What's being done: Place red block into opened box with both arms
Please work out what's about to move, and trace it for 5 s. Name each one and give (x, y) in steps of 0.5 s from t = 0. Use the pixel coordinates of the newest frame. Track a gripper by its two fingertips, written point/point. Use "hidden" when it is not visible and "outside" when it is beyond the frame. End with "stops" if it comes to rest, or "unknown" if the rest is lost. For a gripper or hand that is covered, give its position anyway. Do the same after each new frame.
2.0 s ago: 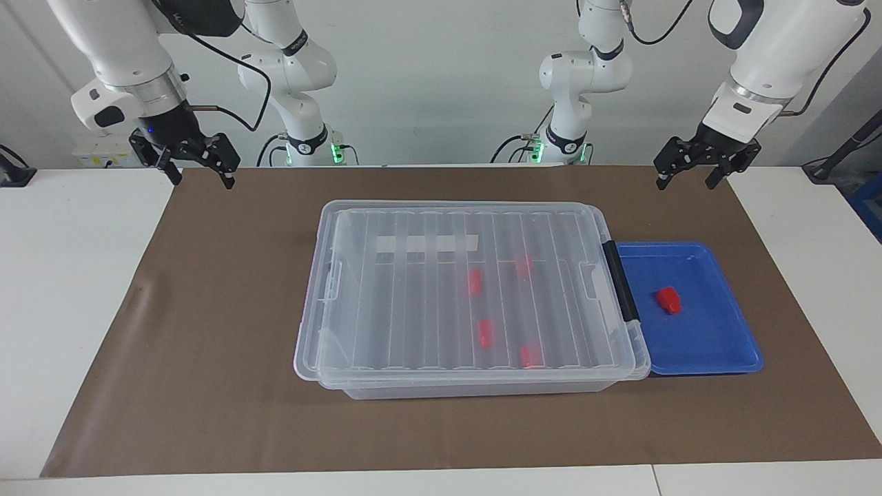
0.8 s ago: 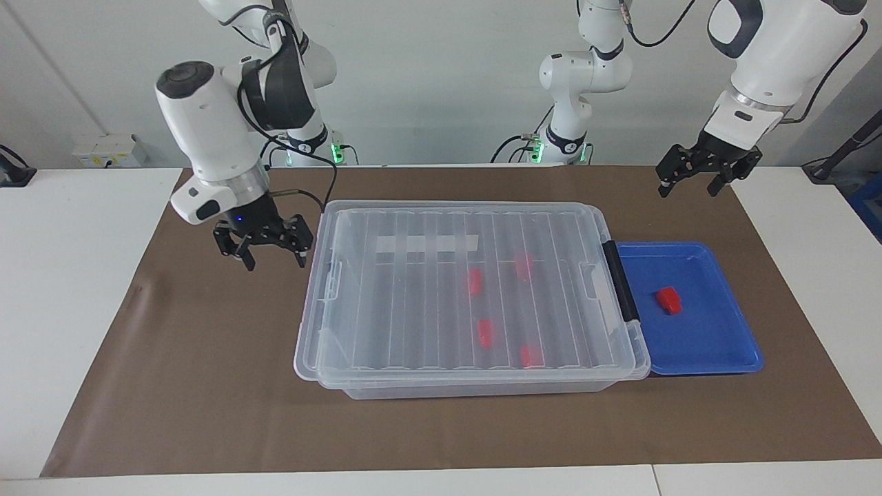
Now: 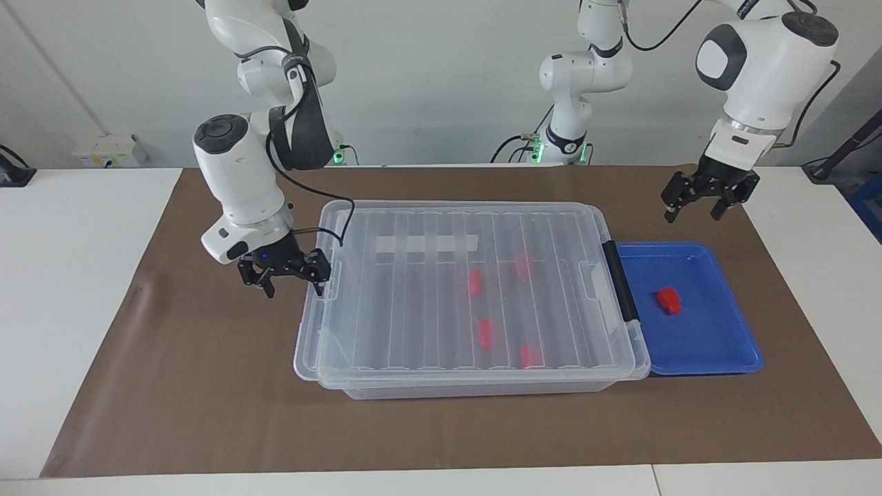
clear plastic lid: (462, 288) (441, 288) (418, 288) (405, 288) (388, 288) (374, 288) stops
red block: (668, 299) (668, 299) (668, 299) (668, 299) (668, 299) (671, 298) (686, 279) (673, 257) (617, 264) (582, 281) (574, 290)
robot's left gripper: (672, 218)/(715, 215) (676, 257)/(716, 253) (666, 286)/(702, 281) (658, 299)/(693, 294) (658, 302)/(690, 296) (662, 304)/(674, 302) (681, 277)/(695, 275) (658, 257)/(670, 252) (610, 267)/(621, 261) (575, 285)/(588, 280) (551, 298)/(565, 295)
robot's right gripper: (272, 291)/(317, 290) (247, 290)/(292, 291) (222, 285)/(268, 287) (207, 280)/(254, 284) (189, 277)/(236, 281) (174, 273)/(223, 277) (174, 270)/(223, 273) (160, 227)/(213, 231) (164, 183)/(214, 189) (174, 178)/(223, 183) (184, 180)/(233, 184)

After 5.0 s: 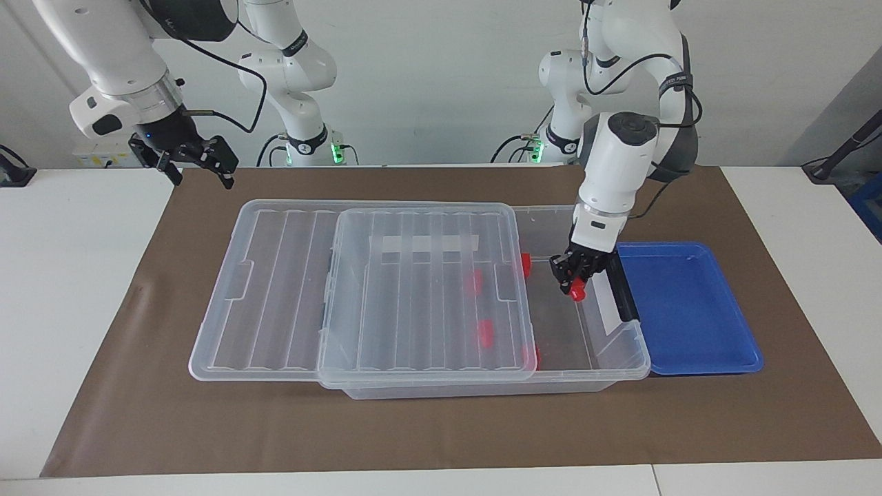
red block: (576, 288) (552, 313) (546, 317) stops
robot's left gripper: (554, 297)/(567, 293) (543, 318)/(556, 315) (539, 319)/(551, 316) (530, 319)/(562, 311) (532, 307)/(561, 290) (541, 301)/(567, 281) (556, 289)/(581, 267) (609, 253)/(648, 239) (664, 224)/(709, 218) (663, 220)/(709, 216) (664, 213)/(711, 209)
robot's right gripper: (183, 180)/(232, 184) (186, 181)/(235, 185) (186, 181)/(235, 185) (186, 181)/(235, 185) (186, 181)/(235, 185) (185, 183)/(234, 187) (185, 183)/(234, 187) (184, 188)/(230, 191) (183, 221)/(192, 221) (176, 269)/(176, 269) (198, 287)/(199, 287)

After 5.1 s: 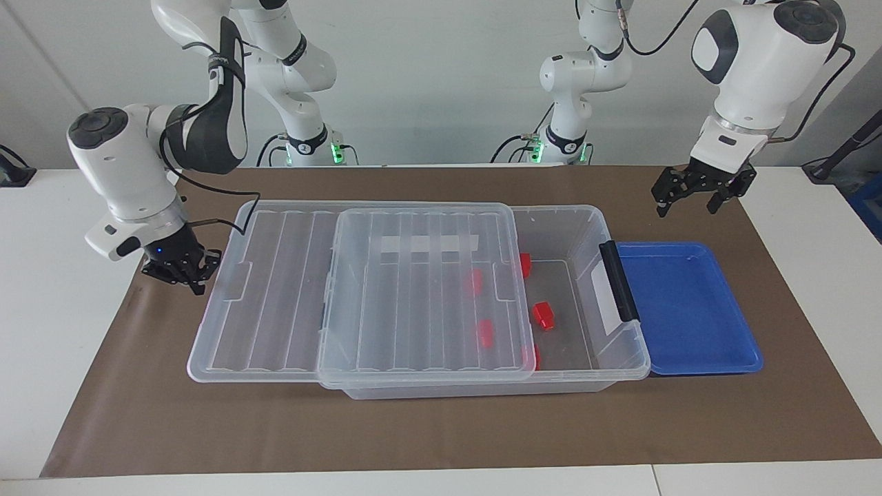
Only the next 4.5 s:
clear plastic lid: (369, 288) (388, 288) (413, 288) (441, 288) (454, 288) (468, 288) stops
robot's left gripper: (664, 211)/(711, 207) (665, 193)/(712, 189) (665, 176)/(712, 173) (664, 176)/(712, 173) (664, 176)/(711, 173) (664, 176)/(711, 174) (666, 180)/(713, 178) (661, 191)/(708, 189) stops
robot's right gripper: (205, 289)/(205, 288) (228, 292)/(228, 292) (256, 292)/(256, 292) (282, 290)/(283, 290) (296, 288)/(296, 288) (310, 286)/(310, 286) (310, 286)/(311, 285) (286, 286)/(304, 284) (208, 242)/(259, 239) (182, 197)/(232, 202)

